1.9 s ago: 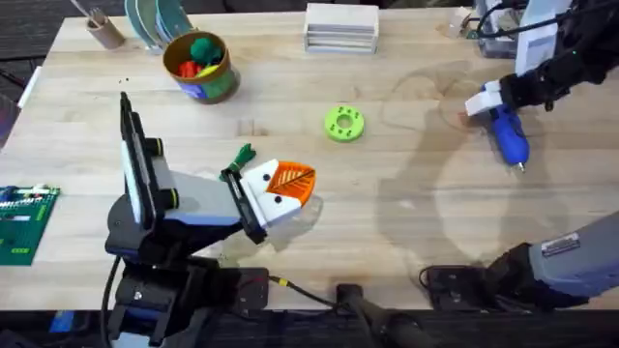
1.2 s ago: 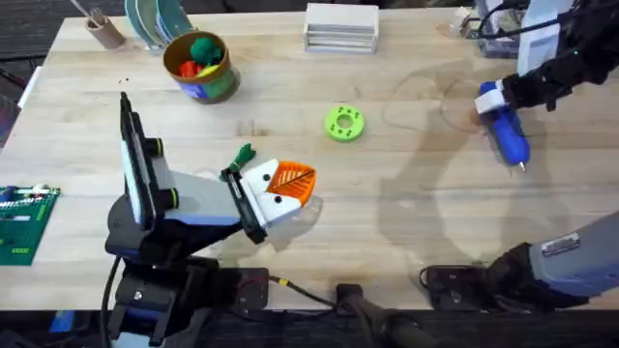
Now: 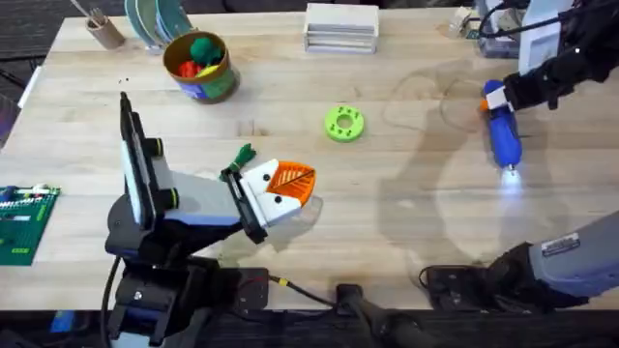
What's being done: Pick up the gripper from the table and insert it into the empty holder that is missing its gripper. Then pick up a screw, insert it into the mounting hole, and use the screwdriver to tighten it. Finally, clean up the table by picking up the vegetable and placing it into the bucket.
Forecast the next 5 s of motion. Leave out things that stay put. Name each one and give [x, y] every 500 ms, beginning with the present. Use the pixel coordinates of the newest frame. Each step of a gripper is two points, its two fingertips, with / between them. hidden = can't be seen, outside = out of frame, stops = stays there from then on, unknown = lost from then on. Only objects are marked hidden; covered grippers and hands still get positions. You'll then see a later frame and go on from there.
blue electric screwdriver: [502, 125] [541, 73] [561, 72] [581, 70] [502, 65] [397, 58] [309, 56] [287, 68] [264, 68] [256, 73] [255, 73]
right gripper: [481, 107]/[503, 102] [521, 52]/[547, 44] [556, 32]/[580, 32] [592, 12]/[612, 19] [509, 7]/[529, 11] [396, 6]/[415, 5] [299, 13]/[320, 3] [264, 50]/[293, 19] [239, 60]/[267, 23] [232, 71]/[258, 33] [231, 73]/[257, 36]

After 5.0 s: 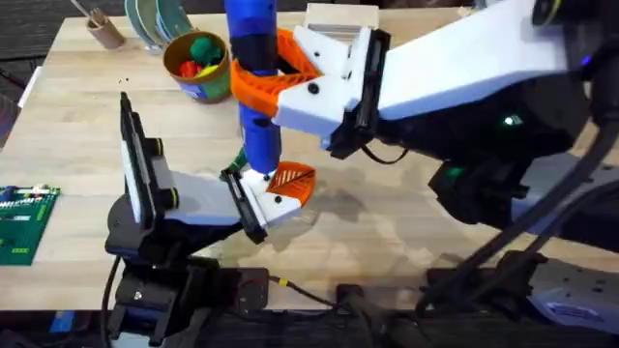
blue electric screwdriver: [255, 73] [254, 74] [257, 59] [326, 36] [412, 35] [408, 60] [404, 85] [401, 99] [401, 94] stops
left gripper: [314, 169]/[315, 173] [314, 169]/[315, 173] [314, 169]/[315, 173] [314, 169]/[315, 173] [314, 169]/[315, 173] [314, 169]/[315, 173] [314, 169]/[315, 173] [312, 165]/[318, 178] [305, 154]/[326, 190] [297, 144]/[328, 192] [287, 136]/[322, 178]
right gripper: [231, 73]/[257, 36] [229, 75]/[255, 39] [231, 56]/[259, 19] [307, 12]/[332, 0] [388, 17]/[406, 7] [382, 53]/[395, 39] [377, 90]/[383, 71] [373, 108]/[375, 85] [373, 102]/[371, 71] [372, 98]/[368, 63] outside

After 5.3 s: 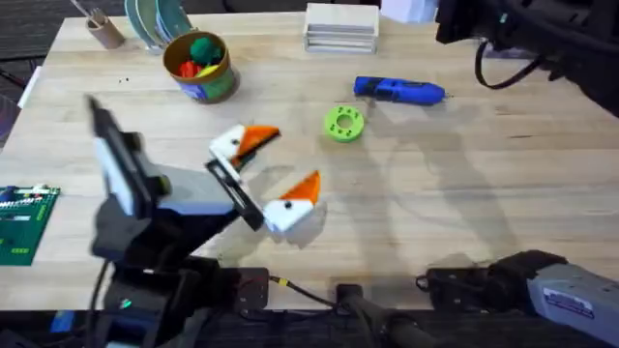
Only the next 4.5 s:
green toy vegetable: [238, 164] [238, 164] [238, 164] [239, 165] [240, 165] [241, 165] [224, 134] [202, 96] [181, 57] [180, 64]
left gripper: [280, 130]/[318, 170] [260, 137]/[296, 168] [239, 143]/[273, 165] [232, 148]/[261, 165] [234, 153]/[256, 167] [236, 157]/[251, 168] [219, 127]/[233, 137] [197, 89]/[211, 97] [175, 51]/[190, 58] [167, 43]/[208, 56]

